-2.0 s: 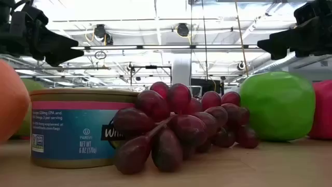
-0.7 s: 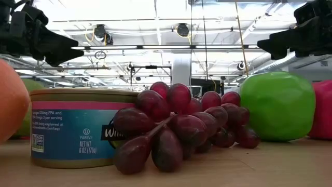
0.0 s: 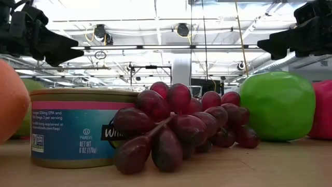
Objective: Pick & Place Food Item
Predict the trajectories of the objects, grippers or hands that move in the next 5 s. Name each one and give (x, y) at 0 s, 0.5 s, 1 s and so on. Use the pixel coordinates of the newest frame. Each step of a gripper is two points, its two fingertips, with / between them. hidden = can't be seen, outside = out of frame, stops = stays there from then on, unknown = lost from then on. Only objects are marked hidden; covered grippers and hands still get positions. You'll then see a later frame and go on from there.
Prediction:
robot's left gripper: (84, 53)/(79, 44) (84, 53)/(79, 44) (84, 53)/(79, 44) (84, 53)/(79, 44) (85, 51)/(79, 40) (84, 46)/(77, 24) (43, 61)/(50, 38) outside outside outside outside

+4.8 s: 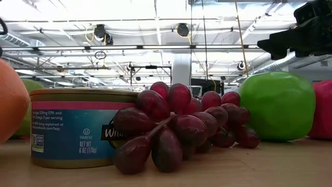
green bottle: hidden hidden hidden (22, 39) (46, 35) (84, 28) (103, 39) (109, 62) (116, 84) (120, 90) (123, 89)
robot's left gripper: outside outside outside outside/(18, 67) (69, 48)/(82, 31) (100, 36)/(108, 20) (117, 45)/(124, 32) (125, 71)/(135, 64) (115, 92)/(127, 89) (119, 99)/(133, 96) (123, 97)/(137, 94)

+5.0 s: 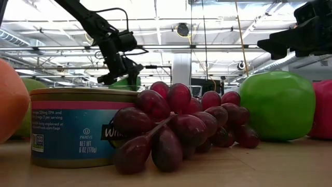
robot's left gripper: (123, 97)/(137, 94) (120, 98)/(135, 96) (119, 98)/(134, 96) (121, 95)/(136, 93) (129, 95)/(144, 90) (128, 95)/(141, 92) (115, 97)/(130, 97) (121, 95)/(136, 93) (128, 62)/(136, 50) (97, 58)/(101, 39) (74, 85)/(86, 71)

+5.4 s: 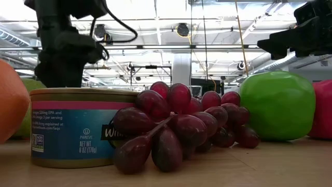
red bottle: hidden hidden (68, 85) (104, 62) (122, 66) (122, 89) hidden hidden hidden hidden hidden
robot's left gripper: (63, 106)/(75, 99) (62, 113)/(70, 111) (80, 94)/(86, 87) (120, 55)/(129, 47) (122, 74)/(134, 70) (124, 86)/(139, 84) (124, 85)/(140, 83) (120, 65)/(134, 59) (111, 52)/(119, 40) (99, 37)/(92, 19) (82, 34)/(67, 14)

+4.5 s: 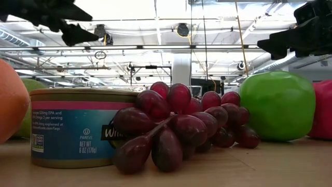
robot's left gripper: (99, 37)/(92, 19) (82, 34)/(67, 14) (84, 44)/(63, 25) (84, 55)/(63, 34) (85, 57)/(64, 39) stops
robot's right gripper: (273, 49)/(261, 54) (273, 49)/(261, 54) (273, 42)/(261, 48) (282, 10)/(266, 27) (282, 7)/(266, 25) outside outside outside outside/(280, 5) outside/(301, 71) outside/(305, 92)

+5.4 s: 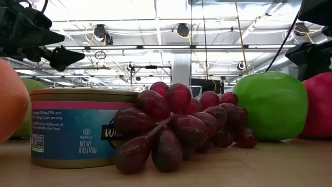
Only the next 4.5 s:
red bell pepper: (325, 106) (326, 103) (327, 90) (321, 68) (313, 49) (268, 32) (233, 38) (220, 46) (206, 55) (201, 62)
robot's right gripper: outside/(312, 102) outside/(316, 104) outside/(319, 80) outside/(312, 62) outside/(300, 46) (269, 1)/(252, 27) (239, 21)/(235, 37) (227, 32)/(227, 43) (207, 47)/(211, 51) (202, 57)/(209, 60)

